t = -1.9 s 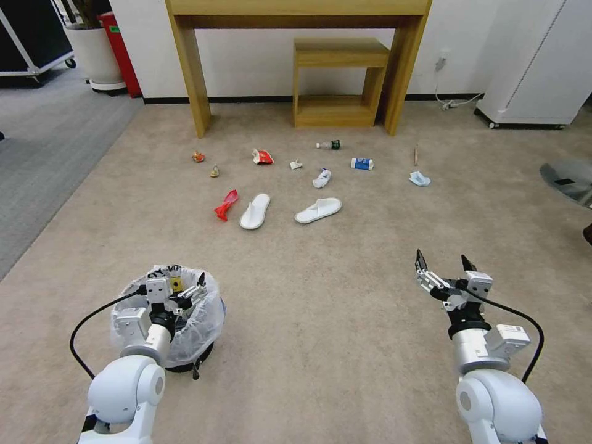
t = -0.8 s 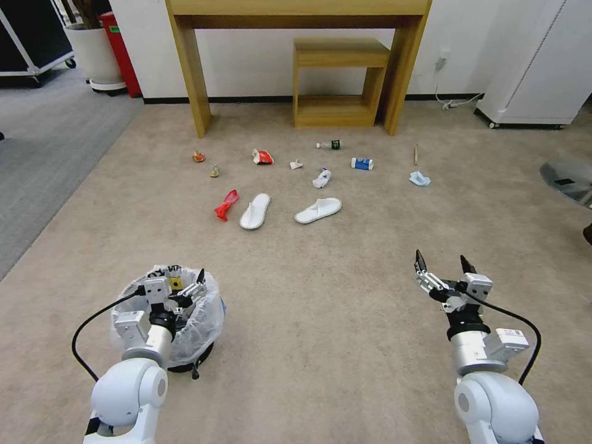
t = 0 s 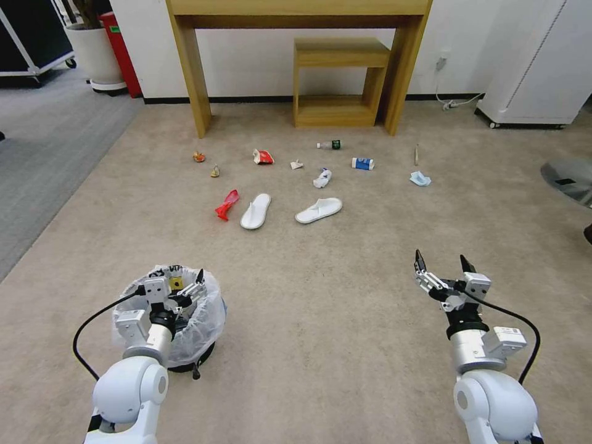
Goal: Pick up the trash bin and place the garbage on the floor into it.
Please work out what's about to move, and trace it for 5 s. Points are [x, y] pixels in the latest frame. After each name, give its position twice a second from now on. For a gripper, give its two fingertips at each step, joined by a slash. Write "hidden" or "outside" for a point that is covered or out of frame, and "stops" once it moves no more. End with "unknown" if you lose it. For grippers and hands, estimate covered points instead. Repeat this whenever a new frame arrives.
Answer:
trash bin with white liner: [169, 318] [202, 318] [225, 317] [226, 317] [226, 320] [223, 332] [221, 340] stops
white slipper: [318, 211] [336, 211] [351, 211] [351, 211] [352, 212] [353, 217] stops
white slipper: [255, 212] [273, 212] [287, 212] [287, 212] [288, 213] [288, 218] stops
robot's left gripper: [164, 277]/[203, 272] [163, 278]/[203, 273] [164, 279]/[203, 274] [165, 283]/[204, 278] [159, 282]/[199, 277] [160, 283]/[200, 278] [145, 310]/[185, 301] [155, 331]/[196, 320] [162, 343]/[200, 331] [167, 344]/[199, 335] [181, 343]/[188, 341]

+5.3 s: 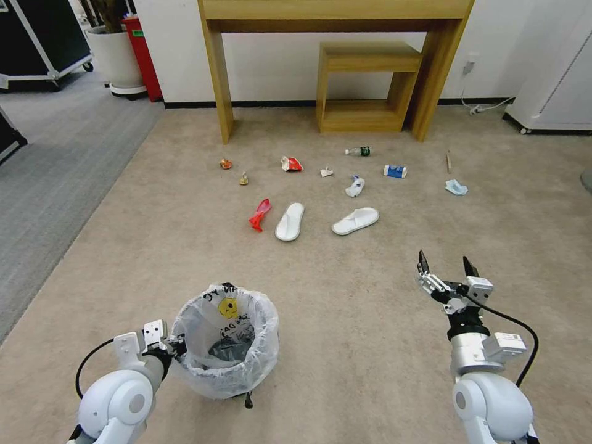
trash bin with white liner: [224, 340] [223, 340] [211, 325] [191, 323] [183, 324] stops
white slipper: [355, 221] [353, 220] [353, 220] [353, 220] [353, 220] [354, 222] [356, 234] [361, 255] [366, 276] [371, 299] [375, 312]
white slipper: [290, 222] [288, 221] [288, 221] [288, 221] [288, 221] [287, 222] [287, 235] [286, 257] [286, 278] [286, 302] [286, 315]
robot's left gripper: [185, 343]/[186, 343] [180, 331]/[180, 331] [166, 315]/[166, 314] [142, 312]/[143, 312] [137, 316]/[137, 316] stops
robot's right gripper: [466, 259]/[422, 253] [463, 260]/[419, 254] [465, 259]/[420, 253] [470, 257]/[425, 249] [478, 256]/[433, 248] [479, 256]/[433, 249] [476, 258]/[430, 251] [475, 258]/[429, 251] [474, 257]/[428, 250] [473, 257]/[427, 250] [468, 257]/[423, 251]

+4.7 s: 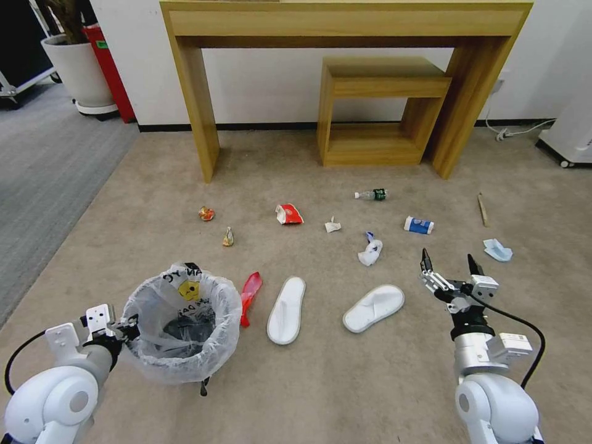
trash bin with white liner: [180, 324] [182, 324] [182, 326] [183, 327] [185, 329] [190, 329] [194, 331] stops
white slipper: [374, 308] [375, 315] [377, 321] [376, 323] [376, 323] [376, 323] [376, 323] [376, 323] [377, 323] [379, 325] [385, 308]
white slipper: [286, 311] [286, 318] [286, 324] stops
robot's left gripper: [136, 317]/[137, 317] [137, 318]/[138, 317] [137, 319]/[138, 319] [139, 320]/[139, 320] [143, 322]/[143, 321] [149, 320]/[150, 320] [150, 324]/[151, 324] stops
robot's right gripper: [470, 257]/[425, 251] [468, 258]/[423, 251] [470, 257]/[425, 251] [473, 258]/[428, 250] [458, 284]/[423, 266] [442, 321]/[416, 296] [402, 322]/[378, 299] [392, 325]/[369, 304] [381, 322]/[365, 308] [383, 318]/[379, 314] [386, 316]/[386, 316]

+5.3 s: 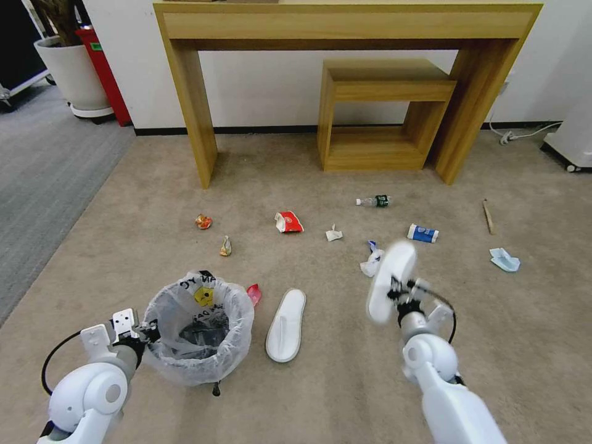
trash bin with white liner: [198, 328] [202, 326] [206, 324] [209, 323] [209, 323] [208, 322] [206, 320] [200, 322] [195, 323] [190, 324] [176, 324]
white slipper: [391, 281] [332, 253] [272, 226] [204, 228] [154, 261] [158, 275] [186, 329] [190, 344] [186, 345] [180, 346] [166, 347]
robot's left gripper: [155, 322]/[155, 322] [160, 319]/[160, 319] [167, 319]/[167, 319] [166, 316]/[167, 316] [166, 317]/[166, 316] [165, 315]/[165, 315] [163, 314]/[164, 314] [155, 317]/[156, 317] [149, 319]/[149, 319] [146, 319]/[146, 319] [127, 323]/[128, 323]
robot's right gripper: [394, 279]/[394, 279] [348, 207]/[348, 207] [282, 198]/[281, 198] [194, 239]/[194, 239] [159, 270]/[159, 270] [168, 282]/[167, 282] [182, 281]/[171, 299] [244, 229]/[215, 258] [313, 206]/[281, 227] [347, 251]/[317, 249] [336, 310]/[304, 308]

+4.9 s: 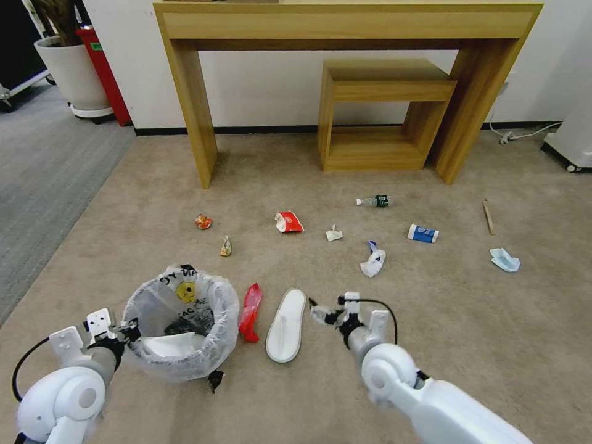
trash bin with white liner: [180, 324] [157, 326] [154, 323] [154, 320] [156, 318] [159, 318] [161, 319] [168, 317] [165, 315] [168, 315] [171, 314]
white slipper: [170, 347] [148, 348] [144, 346] [145, 343] [147, 341] [150, 342] [153, 342] [161, 339] [157, 338] [160, 337] [164, 337]
white slipper: [286, 326] [286, 326] [286, 326] [286, 326] [286, 326] [286, 325] [287, 319] [305, 257] [266, 205] [219, 210] [171, 214]
robot's left gripper: [133, 321]/[134, 321] [110, 325]/[111, 325] [109, 323]/[109, 323] [108, 321]/[109, 321] [111, 319]/[111, 319] [113, 319]/[114, 319] [115, 320]/[115, 319] [123, 317]/[123, 317] [118, 315]/[119, 315] [120, 315]/[121, 315] [126, 313]/[126, 312]
robot's right gripper: [339, 305]/[307, 303] [328, 317]/[298, 314] [308, 327]/[280, 325] [301, 327]/[275, 327] [295, 330]/[279, 331] [290, 333]/[289, 333] [292, 321]/[291, 321] [311, 267]/[311, 267] [274, 220]/[274, 221] [256, 220]/[255, 220] [189, 240]/[189, 240]

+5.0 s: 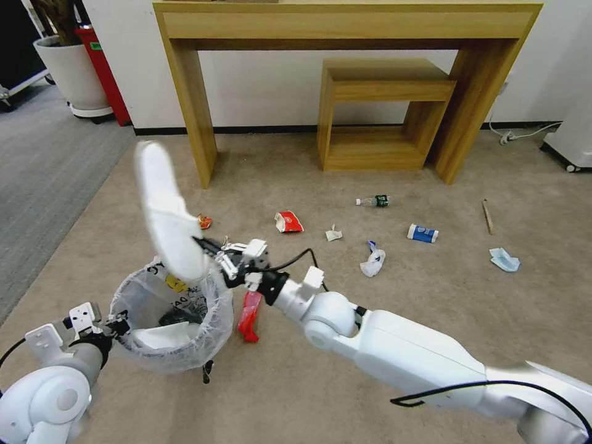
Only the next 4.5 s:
white slipper: [171, 214] [141, 235] [127, 260] [134, 270] [145, 286] [166, 299] [183, 309] [179, 312] [173, 315] [166, 318]
robot's left gripper: [126, 313]/[126, 312] [131, 311]/[132, 311] [132, 311]/[133, 310] [132, 310]/[133, 310] [133, 310]/[133, 310] [132, 309]/[132, 309] [136, 312]/[136, 312] [133, 313]/[134, 313] [126, 320]/[126, 320] [119, 324]/[119, 324]
robot's right gripper: [189, 240]/[189, 240] [172, 253]/[172, 254] [159, 277]/[159, 277] [164, 283]/[164, 284] [176, 276]/[165, 298] [188, 267]/[170, 304] [216, 248]/[192, 281] [300, 229]/[268, 235] [330, 251]/[298, 251] [330, 273]/[299, 272]

